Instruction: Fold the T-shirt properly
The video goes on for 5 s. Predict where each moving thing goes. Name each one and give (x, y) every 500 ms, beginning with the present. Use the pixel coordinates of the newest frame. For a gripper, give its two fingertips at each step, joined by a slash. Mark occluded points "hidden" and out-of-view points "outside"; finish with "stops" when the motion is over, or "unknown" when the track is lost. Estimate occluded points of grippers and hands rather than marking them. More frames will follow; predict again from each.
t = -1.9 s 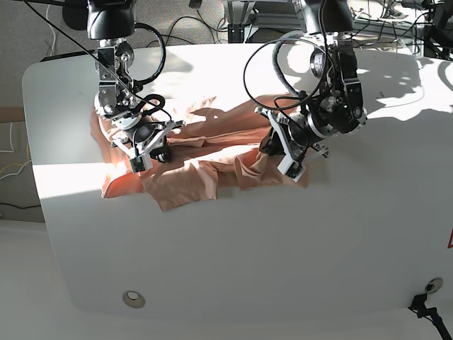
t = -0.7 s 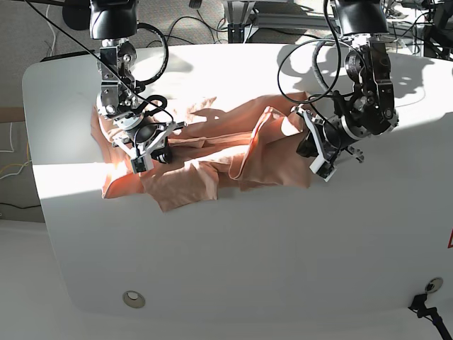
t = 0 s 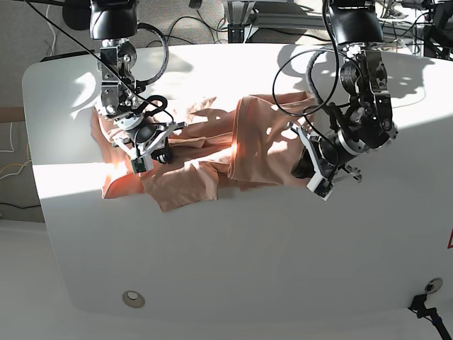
salmon pink T-shirt: (202, 147) (202, 147) (202, 147) (203, 147) (206, 147) (211, 147) (216, 147) (238, 147) (255, 147) (265, 146) (273, 144)
robot's left gripper: (286, 175)/(285, 174) (295, 158)/(294, 158) (297, 158)/(297, 158) (301, 158)/(301, 158) (301, 158)/(301, 158) (301, 157)/(301, 157) (301, 157)/(301, 157) (301, 157)/(301, 157) (301, 157)/(301, 157) (301, 157)/(301, 157) (321, 164)/(321, 164)
robot's right gripper: (167, 160)/(166, 160) (165, 166)/(165, 166) (115, 186)/(85, 178) (107, 148)/(84, 138) (148, 154)/(124, 147) (134, 167)/(125, 165) (146, 160)/(144, 160) (220, 162)/(218, 163) (291, 156)/(289, 157) (300, 158)/(298, 159) (323, 146)/(312, 150)

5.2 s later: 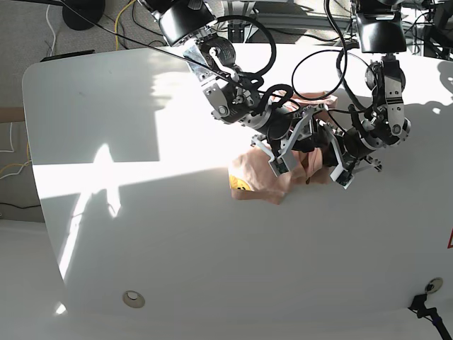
salmon pink T-shirt: (276, 144) (277, 144) (277, 144) (277, 144) (277, 144) (274, 143) (269, 145) (259, 151) (242, 148) (243, 150) (245, 152)
robot's left gripper: (323, 166)/(323, 166) (326, 169)/(321, 166) (374, 205)/(362, 200) (380, 206)/(368, 200) (378, 202)/(365, 196) (328, 144)/(328, 144) (303, 161)/(303, 161) (306, 183)/(306, 183) (334, 194)/(334, 194) (315, 168)/(315, 168) (279, 146)/(279, 146)
robot's right gripper: (322, 148)/(312, 152) (309, 168)/(281, 177) (273, 169)/(248, 179) (325, 125)/(309, 135) (292, 193)/(274, 203) (283, 192)/(267, 200) (256, 181)/(254, 182) (223, 169)/(221, 170) (227, 200)/(225, 200) (234, 180)/(214, 184) (244, 203)/(219, 210)

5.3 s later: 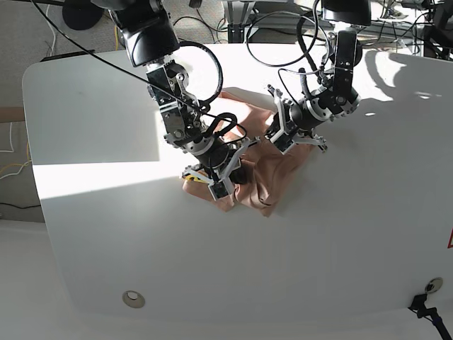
salmon pink T-shirt: (246, 153) (235, 145) (227, 140) (225, 142) (235, 146) (243, 148) (243, 150) (242, 153) (246, 153) stops
robot's left gripper: (269, 143)/(269, 143) (302, 167)/(302, 167) (284, 165)/(284, 165) (252, 139)/(252, 139) (294, 175)/(294, 175) (292, 175)/(292, 175) (262, 146)/(262, 146) (275, 150)/(275, 150) (280, 150)/(280, 150) (280, 150)/(280, 150) (301, 179)/(301, 179)
robot's right gripper: (241, 187)/(241, 187) (210, 168)/(210, 168) (205, 198)/(204, 198) (188, 173)/(188, 173) (194, 153)/(193, 153) (196, 181)/(196, 181) (208, 157)/(207, 157) (187, 171)/(186, 171) (188, 187)/(187, 188) (205, 186)/(205, 186) (191, 202)/(191, 203)

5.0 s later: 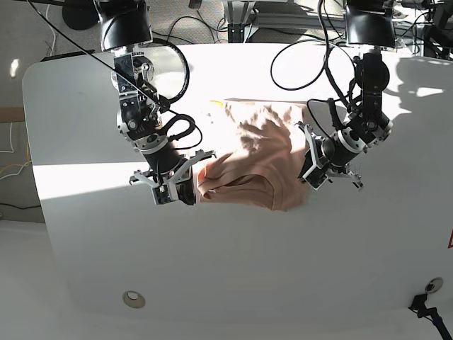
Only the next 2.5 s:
robot's left gripper: (301, 179)/(301, 179) (339, 170)/(339, 170) (340, 80)/(340, 80) (339, 14)/(339, 14) (312, 3)/(312, 3) (305, 1)/(305, 1)
robot's right gripper: (191, 202)/(191, 203) (154, 152)/(153, 152) (160, 71)/(159, 71) outside (165, 1)/(164, 1) (173, 2)/(173, 2)

